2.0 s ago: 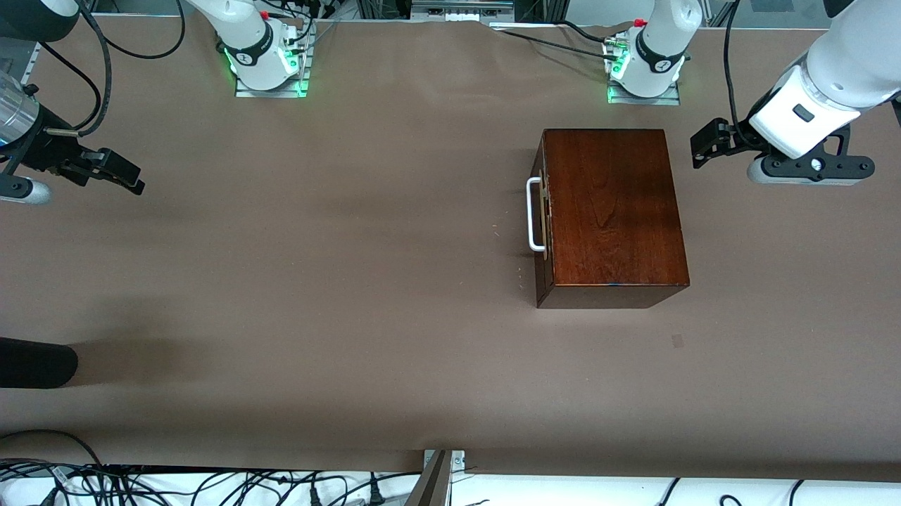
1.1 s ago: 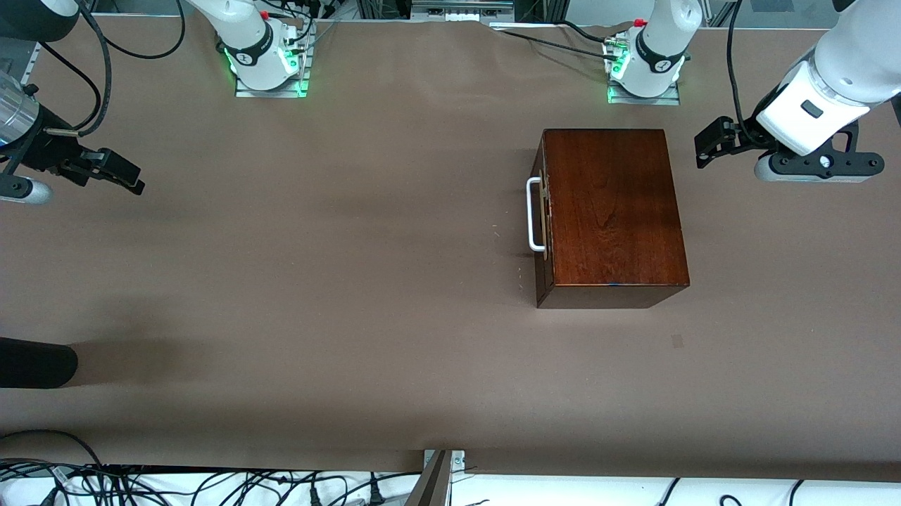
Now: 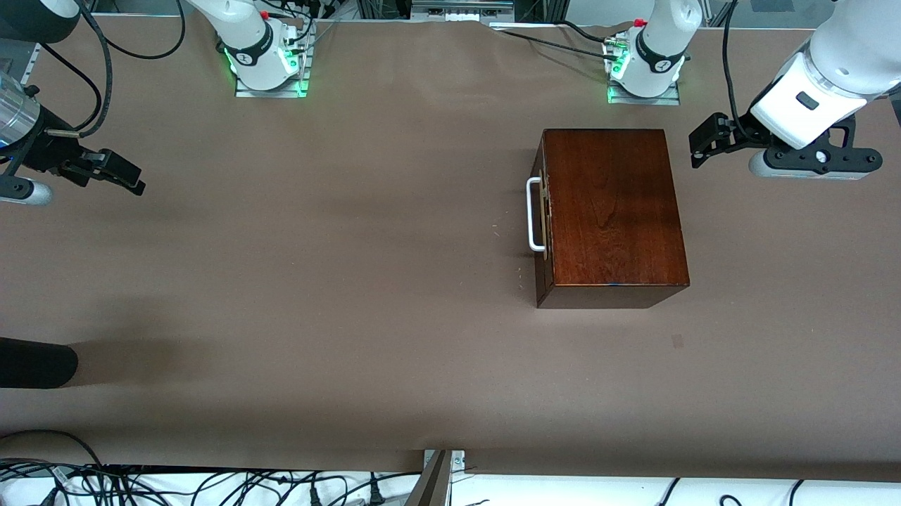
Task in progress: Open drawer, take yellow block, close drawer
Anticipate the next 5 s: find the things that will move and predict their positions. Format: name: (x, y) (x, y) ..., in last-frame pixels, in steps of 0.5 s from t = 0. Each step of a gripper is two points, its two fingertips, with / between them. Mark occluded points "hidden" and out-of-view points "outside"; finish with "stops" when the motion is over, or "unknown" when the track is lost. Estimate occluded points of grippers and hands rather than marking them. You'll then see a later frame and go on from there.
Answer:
wooden drawer with white handle: (604, 215) (604, 215) (604, 215) (604, 215) (604, 215) (604, 215) (603, 215) (601, 215) (599, 215) (589, 215) (577, 215)
robot's left gripper: (695, 162)/(754, 164) (633, 176)/(690, 180) (526, 191)/(575, 191) (497, 212)/(542, 212) (490, 218)/(531, 215) (492, 223)/(531, 219) (498, 227)/(537, 222) (493, 225)/(531, 219) (483, 227)/(521, 219) (470, 225)/(508, 219) (460, 224)/(499, 218)

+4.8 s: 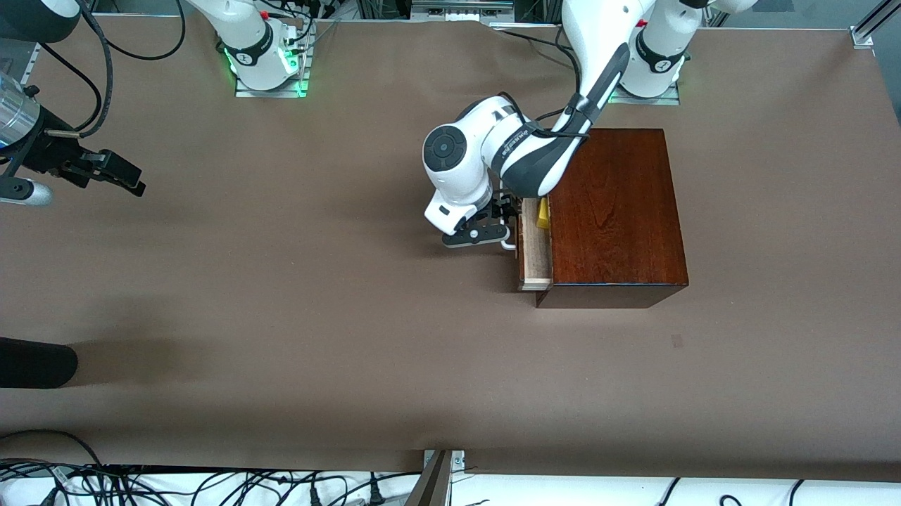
wooden drawer with white handle: (583, 215) (569, 215) (568, 215) (567, 215) (566, 215) (565, 215) (549, 215) (526, 215) stops
yellow block: (549, 214) (536, 214) (535, 214) (534, 214) (533, 214) (532, 214) (521, 213) (492, 210) (477, 209) stops
robot's left gripper: (465, 224)/(503, 218) (450, 225)/(488, 218) (448, 226)/(485, 219) (448, 226)/(485, 219) (448, 226)/(485, 219) (451, 227)/(488, 219) (442, 228)/(479, 220) (408, 225)/(446, 217) (398, 221)/(437, 215) (411, 214)/(450, 206) (424, 196)/(465, 186)
robot's right gripper: (89, 183)/(140, 191) (89, 183)/(140, 191) (89, 183)/(140, 191) (89, 184)/(140, 191) (89, 184)/(141, 192) (94, 184)/(145, 191) (96, 184)/(148, 191) (97, 184)/(148, 191) (97, 184)/(149, 191) (97, 184)/(149, 191) (123, 185)/(175, 188)

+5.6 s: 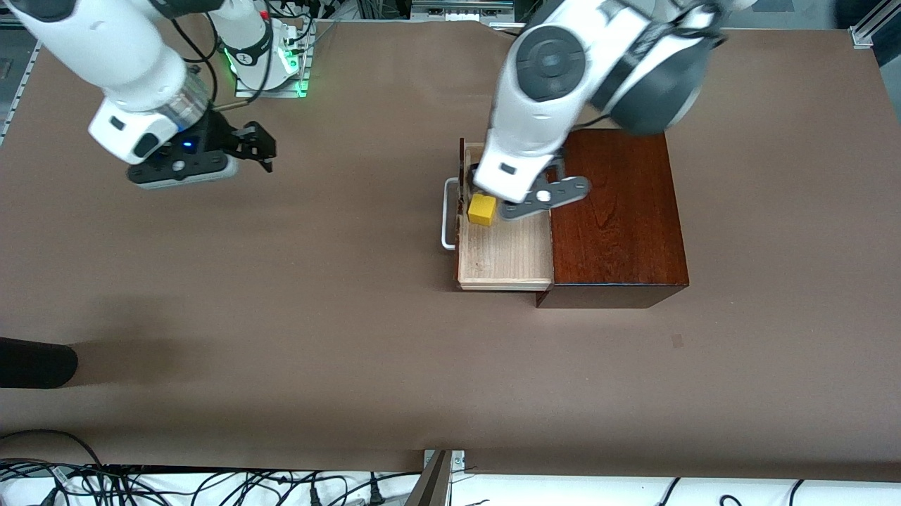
robot's left gripper: (485, 189)/(533, 173) (593, 174)/(648, 165) (690, 154)/(747, 151) (718, 155)/(772, 155) (725, 158)/(780, 157) (724, 163)/(780, 163) (733, 171)/(789, 170) (733, 185)/(786, 182) (717, 198)/(771, 196) stops
robot's right gripper: (213, 177)/(266, 169) (278, 170)/(327, 155) (359, 159)/(404, 135) (431, 164)/(468, 134) (466, 180)/(494, 146) (476, 203)/(498, 168) (476, 220)/(495, 185) (476, 228)/(493, 194) (477, 224)/(493, 191) (478, 225)/(491, 199) (480, 218)/(489, 199)

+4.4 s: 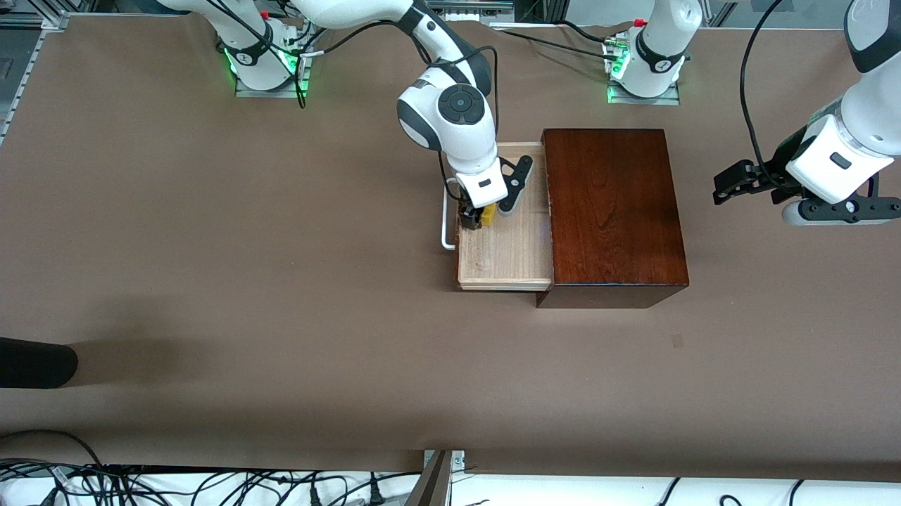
yellow block: (481, 209) (481, 206) (475, 201) (466, 197) hidden (261, 221) (217, 225) (212, 228) (209, 232) stops
robot's left gripper: (717, 198)/(771, 197) (716, 201)/(770, 199) (711, 202)/(765, 202) (703, 203)/(759, 204) (702, 206)/(759, 208) (693, 206)/(750, 209) (652, 194)/(708, 198) (554, 178)/(607, 173) (474, 188)/(516, 168) (410, 206)/(443, 179) (403, 205)/(419, 187)
robot's right gripper: (477, 226)/(492, 195) (480, 222)/(490, 202) (479, 208)/(489, 187) (418, 208)/(437, 188) (317, 223)/(343, 208) (243, 225)/(271, 216) (202, 229)/(229, 225) (194, 236)/(218, 236) (197, 233)/(220, 234) (198, 238)/(220, 240) (205, 240)/(226, 241)

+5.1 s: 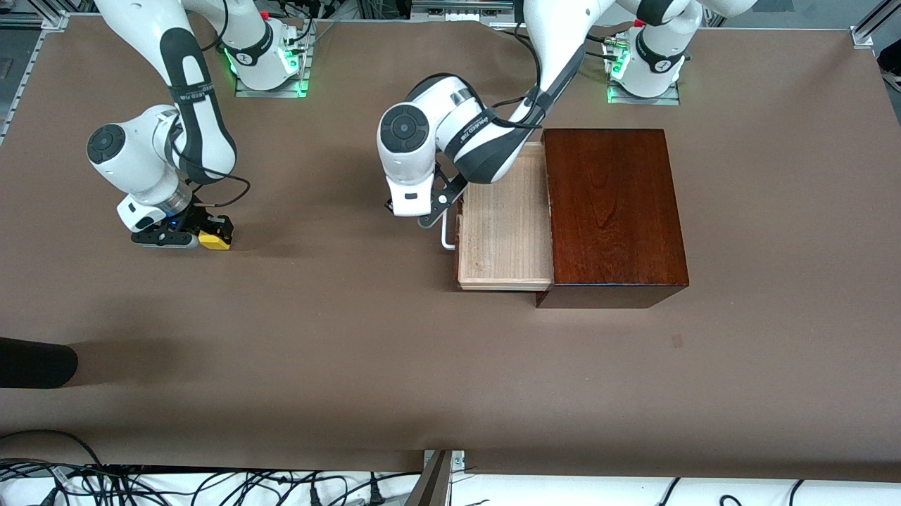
wooden drawer with white handle: (522, 215) (523, 215) (525, 215) (540, 216) (564, 216) (588, 216) (599, 215) stops
robot's left gripper: (407, 205)/(419, 191) (425, 209)/(425, 208) (437, 211)/(437, 211) (452, 215)/(452, 214) (472, 215)/(472, 214) (515, 224)/(516, 224) (527, 227)/(527, 226) (539, 230)/(539, 230) (529, 218)/(531, 216) (550, 212)/(584, 196) (658, 184)/(711, 175)
robot's right gripper: (207, 240)/(227, 241) (219, 244)/(239, 244) (218, 247)/(243, 246) (216, 258)/(250, 254) (209, 264)/(244, 258) (198, 267)/(237, 261) (189, 263)/(231, 259) (157, 249)/(203, 245) (103, 208)/(154, 205) (73, 175)/(128, 174) (61, 171)/(116, 172)

